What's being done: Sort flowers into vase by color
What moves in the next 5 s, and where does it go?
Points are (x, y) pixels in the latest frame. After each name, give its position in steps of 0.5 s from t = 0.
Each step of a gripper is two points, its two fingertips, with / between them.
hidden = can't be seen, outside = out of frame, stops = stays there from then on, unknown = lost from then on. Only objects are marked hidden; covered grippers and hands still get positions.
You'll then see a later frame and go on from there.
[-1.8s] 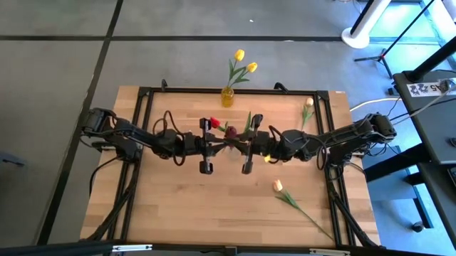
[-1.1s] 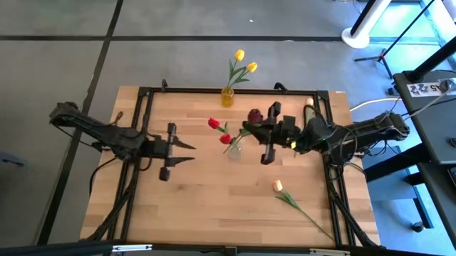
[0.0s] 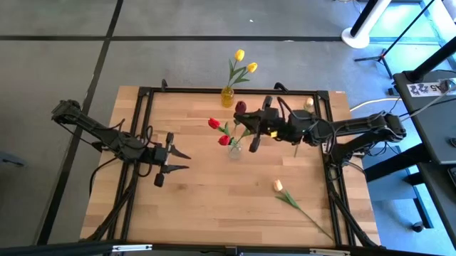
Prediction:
peach tulip: (296, 205) (296, 205) (296, 205) (296, 205) (296, 205) (296, 205) (296, 205) (296, 205) (296, 205) (296, 205) (271, 203)
robot's left gripper: (191, 159)/(189, 167) (191, 159)/(189, 167) (191, 159)/(189, 167) (189, 159)/(188, 167) (184, 156)/(182, 165) (184, 156)/(182, 165) (184, 154)/(183, 163) (184, 153)/(183, 163) (184, 154)/(183, 163) (185, 153)/(183, 162) (184, 149)/(183, 158)
robot's right gripper: (234, 114)/(234, 114) (235, 114)/(235, 114) (233, 116)/(233, 116) (232, 126)/(233, 124) (234, 130)/(241, 117) (244, 138)/(251, 123) (250, 153)/(256, 138) (265, 191)/(269, 178) (280, 201)/(285, 194) (282, 195)/(284, 192) (255, 202)/(255, 202)

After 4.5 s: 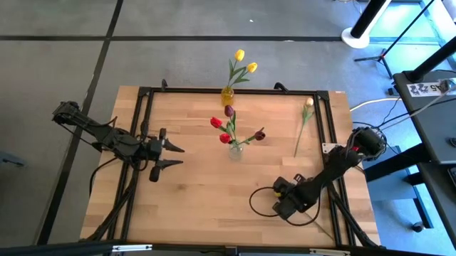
peach tulip: (296, 205) (271, 203) (246, 135) (230, 67) (221, 52) (218, 54) (214, 55) (220, 58) (220, 63) (220, 68) (222, 77)
robot's left gripper: (185, 153)/(183, 162) (184, 149)/(183, 158) (187, 150)/(185, 159) (187, 147)/(186, 156) (190, 131)/(191, 140) (189, 116)/(189, 125) (186, 114)/(187, 122) (186, 116)/(188, 124) (187, 117)/(188, 124) (189, 116)/(190, 123) (182, 108)/(183, 116)
robot's right gripper: (282, 195)/(284, 192) (255, 202)/(255, 202) (225, 158)/(225, 158) (235, 43)/(235, 43) (214, 45)/(214, 45) (211, 49)/(211, 49) (212, 49)/(212, 49) (216, 52)/(216, 52) (217, 55)/(217, 54) (214, 61)/(215, 61) (218, 71)/(222, 67)

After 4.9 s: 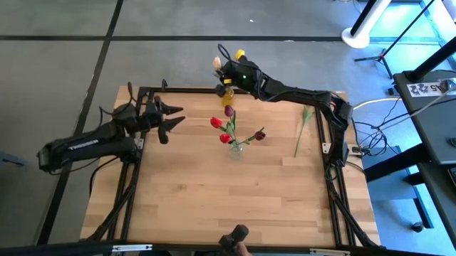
peach tulip: (304, 121) (304, 121) (304, 121) (304, 121) (304, 121) (304, 121) (304, 121) (305, 121) (307, 124) (309, 127) (292, 111)
robot's left gripper: (183, 109)/(185, 117) (179, 106)/(181, 115) (180, 110)/(182, 119) (180, 108)/(182, 117) (181, 114)/(182, 123) (184, 126)/(183, 135) (185, 130)/(184, 139) (187, 132)/(186, 140) (187, 131)/(186, 140) stops
robot's right gripper: (217, 70)/(219, 67) (218, 79)/(227, 68) (220, 78)/(230, 67) (228, 77)/(239, 68) (233, 80)/(243, 70) (281, 88)/(294, 81) (297, 106)/(308, 106) (300, 117)/(306, 119) (306, 122)/(311, 124) (309, 124)/(313, 125) (298, 108)/(298, 108)

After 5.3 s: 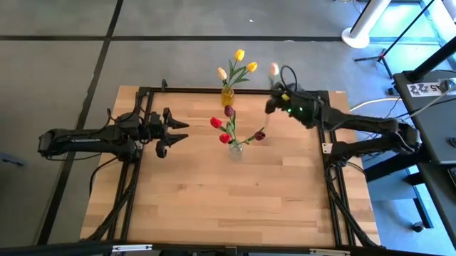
peach tulip: (271, 92) (248, 86) (239, 71) (238, 69) (235, 70) (233, 74) (234, 79) (234, 81) (235, 82) (237, 83) (239, 84)
robot's left gripper: (189, 126)/(188, 135) (188, 122)/(189, 131) (187, 116)/(188, 124) (184, 110)/(186, 117) (184, 110)/(186, 117) (184, 110)/(186, 117) (184, 110)/(186, 117) (184, 109)/(186, 117) (185, 113)/(187, 121) (185, 119)/(185, 126) (181, 128)/(177, 137)
robot's right gripper: (273, 90)/(273, 90) (247, 82)/(247, 82) (238, 67)/(238, 67) (240, 62)/(240, 62) (233, 67)/(233, 67) (230, 76)/(230, 76) (228, 83)/(231, 80) (229, 87)/(235, 82) (230, 94)/(236, 87) (232, 94)/(239, 87) (226, 93)/(231, 87)

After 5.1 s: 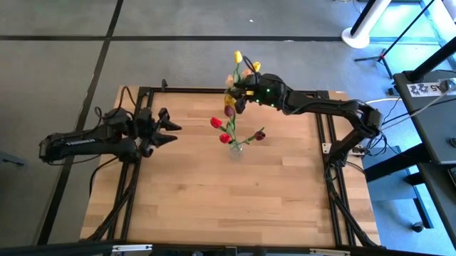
robot's left gripper: (181, 129)/(177, 138) (177, 137)/(171, 146) (176, 136)/(170, 145) (181, 132)/(177, 141) (176, 127)/(174, 135) (178, 131)/(178, 131) (176, 138)/(176, 138) (174, 138)/(174, 138) stops
robot's right gripper: (227, 91)/(232, 85) (230, 88)/(234, 82) (230, 90)/(234, 84) (233, 103)/(235, 97) (231, 103)/(233, 96) (228, 106)/(230, 99) (246, 107)/(248, 100) (232, 105)/(233, 98) (232, 113)/(231, 106) stops

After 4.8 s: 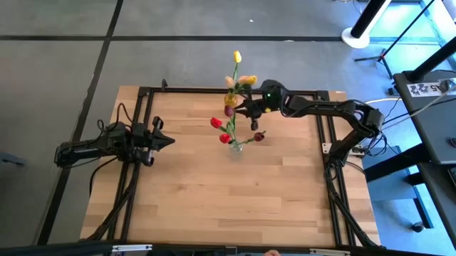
robot's right gripper: (231, 111)/(231, 110) (235, 114)/(234, 110) (248, 118)/(247, 115) (260, 123)/(260, 123) (273, 133)/(273, 133) (276, 136)/(276, 136) (281, 136)/(281, 136) (286, 146)/(286, 146) (286, 155)/(286, 154) (286, 162)/(286, 161) (286, 162)/(286, 161)

